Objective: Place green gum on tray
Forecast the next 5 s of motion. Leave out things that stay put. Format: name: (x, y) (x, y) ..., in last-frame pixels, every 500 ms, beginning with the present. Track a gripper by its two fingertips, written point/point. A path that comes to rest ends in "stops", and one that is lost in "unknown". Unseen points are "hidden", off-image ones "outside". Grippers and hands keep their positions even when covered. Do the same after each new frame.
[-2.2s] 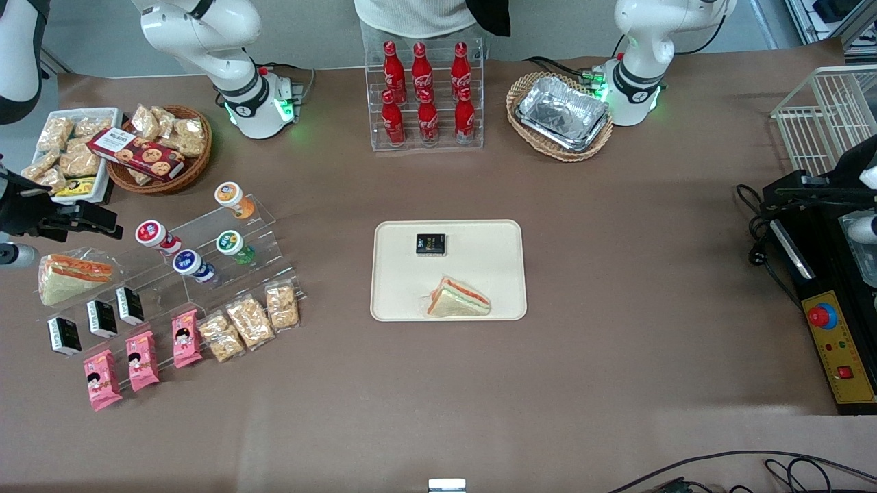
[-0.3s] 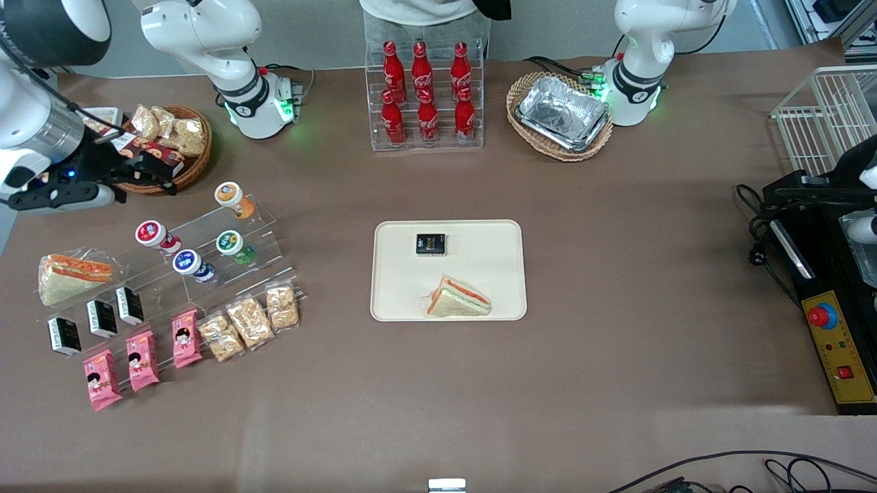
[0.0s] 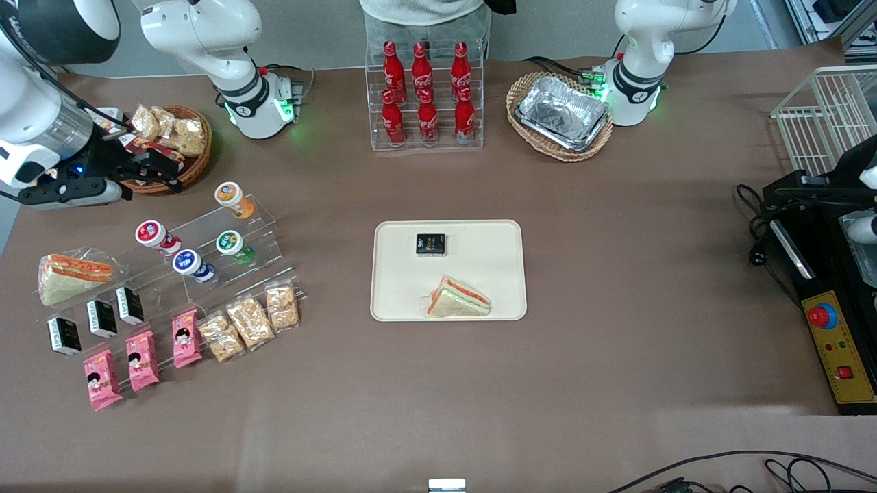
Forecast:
green gum bottle: (236, 248) (236, 248) (236, 248) (236, 248) (236, 248) (236, 248) (236, 248) (224, 246) (190, 235) (214, 229) (269, 225)
gripper: (135, 197)/(180, 189) (165, 217)/(207, 211) (189, 233)/(228, 227) (203, 245)/(240, 240) (211, 248)/(247, 242) (215, 248)/(248, 244) (224, 249)/(246, 246) (216, 251)/(239, 248) (175, 230)/(202, 226) (143, 222)/(174, 217) (227, 208)/(258, 207)

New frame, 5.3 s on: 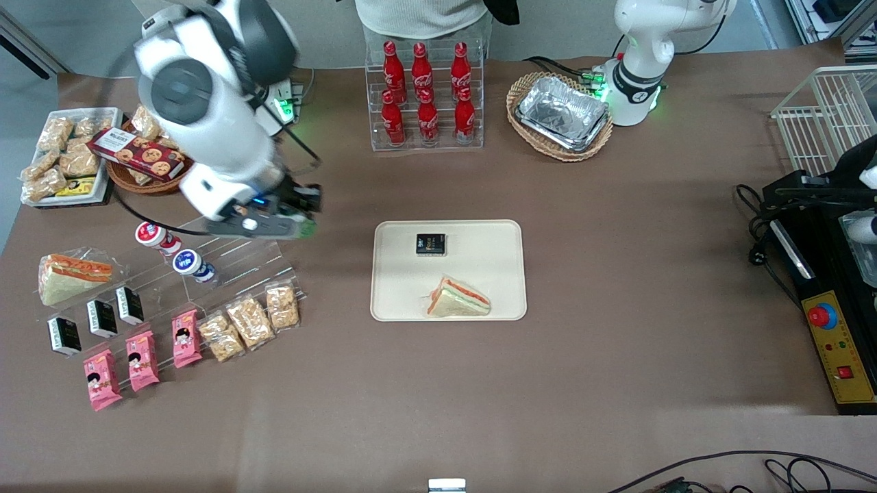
green gum bottle: (300, 223) hidden hidden hidden (393, 240) stops
gripper: (281, 214)/(311, 215) (351, 239)/(376, 239) (360, 243)/(383, 244) (371, 239)/(393, 240) (379, 237)/(401, 240) (383, 239)/(404, 242) (383, 239)/(403, 242) (380, 239)/(407, 244) (377, 238)/(410, 244) (373, 240)/(408, 247) (262, 244)/(305, 246)

